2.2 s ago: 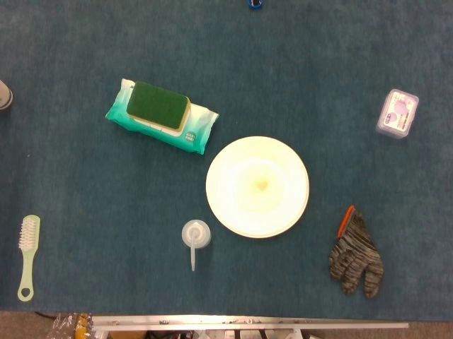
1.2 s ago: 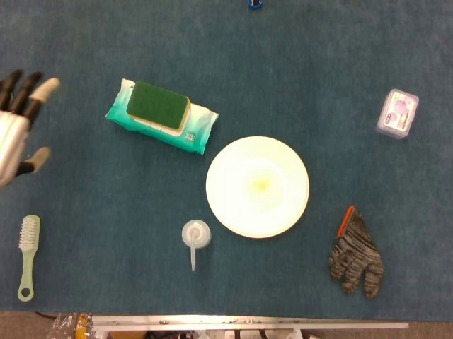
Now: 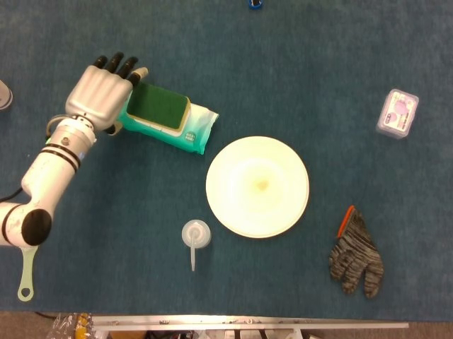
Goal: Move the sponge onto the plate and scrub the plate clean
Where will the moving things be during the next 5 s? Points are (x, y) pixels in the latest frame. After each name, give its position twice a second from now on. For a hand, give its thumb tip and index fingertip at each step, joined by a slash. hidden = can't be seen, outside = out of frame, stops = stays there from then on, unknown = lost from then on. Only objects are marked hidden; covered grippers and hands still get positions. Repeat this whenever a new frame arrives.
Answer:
green and yellow sponge: (159, 106) (159, 111) (167, 121) (198, 143) (239, 169) (244, 170) stops
left robot hand: (120, 125)/(145, 71) (130, 125)/(149, 80) (140, 133)/(159, 91) (169, 153)/(192, 112) (210, 177)/(237, 140) (211, 177)/(250, 131) (184, 154)/(223, 96) (127, 139)/(154, 73) (68, 131)/(81, 59) outside outside
right robot hand: outside outside outside outside outside outside outside (430, 176)/(428, 108) (400, 181)/(390, 115) (357, 188)/(343, 127) (323, 195)/(310, 139)

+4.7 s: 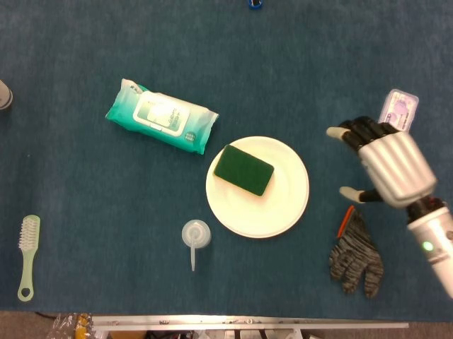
green and yellow sponge: (244, 170) (244, 170) (244, 170) (244, 170) (244, 170) (250, 167) (255, 162) (253, 166) stops
left robot hand: outside outside outside outside outside (2, 167)/(0, 95) (7, 167)/(4, 95) (11, 167)/(9, 95) (16, 168)/(18, 96) stops
right robot hand: (342, 190)/(329, 131) (310, 199)/(297, 143) (285, 196)/(268, 142) (263, 214)/(238, 164) (266, 232)/(239, 185) (280, 235)/(251, 189) (293, 223)/(264, 179) (292, 212)/(264, 165) (286, 203)/(266, 153) (279, 196)/(265, 148) (273, 195)/(261, 149)

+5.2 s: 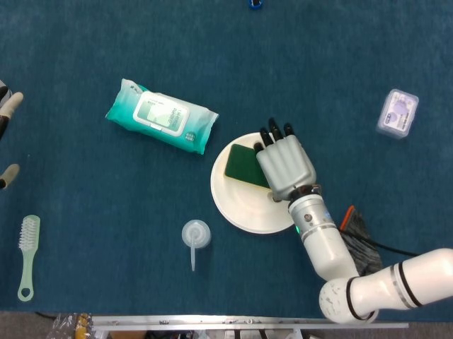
green and yellow sponge: (253, 167) (253, 167) (252, 165) (261, 166) (283, 167) (302, 169) (292, 175) (282, 180) (292, 178) (293, 179) (275, 182)
white round plate: (262, 183) (262, 183) (262, 183) (262, 183) (262, 183) (262, 183) (261, 183) (259, 184) (258, 184) (257, 185) (251, 186)
left robot hand: (16, 167)/(21, 95) (17, 166)/(22, 95) (16, 168)/(20, 96) (17, 170)/(21, 99) (20, 171)/(25, 100) (23, 172)/(28, 101) (19, 174)/(22, 102) (16, 175)/(17, 103) (20, 175)/(22, 104) (21, 175)/(23, 103) (15, 176)/(16, 104)
right robot hand: (271, 195)/(260, 149) (271, 190)/(259, 150) (273, 186)/(258, 148) (286, 186)/(265, 147) (305, 186)/(284, 147) (319, 186)/(298, 148) (303, 192)/(283, 156) (294, 197)/(273, 162) (303, 195)/(283, 160) (303, 196)/(282, 162) (285, 198)/(264, 164)

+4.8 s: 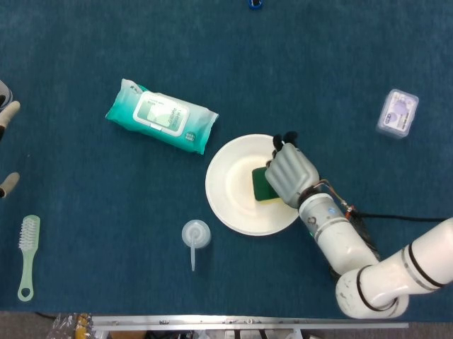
green and yellow sponge: (280, 182) (266, 182) (266, 163) (248, 177) (275, 172) (290, 156) (307, 154) (322, 151) (325, 149) stops
white round plate: (256, 185) (243, 186) stops
left robot hand: (16, 175)/(17, 104) (14, 177)/(15, 105) (16, 176)/(16, 105) (10, 179)/(8, 107) (16, 179)/(17, 107) (22, 178)/(24, 106) (24, 176)/(26, 105) (28, 174)/(31, 103) (23, 169)/(23, 97) outside outside
right robot hand: (291, 198)/(270, 164) (277, 198)/(256, 164) (279, 181)/(259, 145) (260, 194)/(241, 159) (286, 189)/(266, 154) (302, 174)/(282, 138) (322, 172)/(301, 135) (342, 169)/(321, 130) (356, 158)/(326, 101) (399, 135)/(384, 65) outside

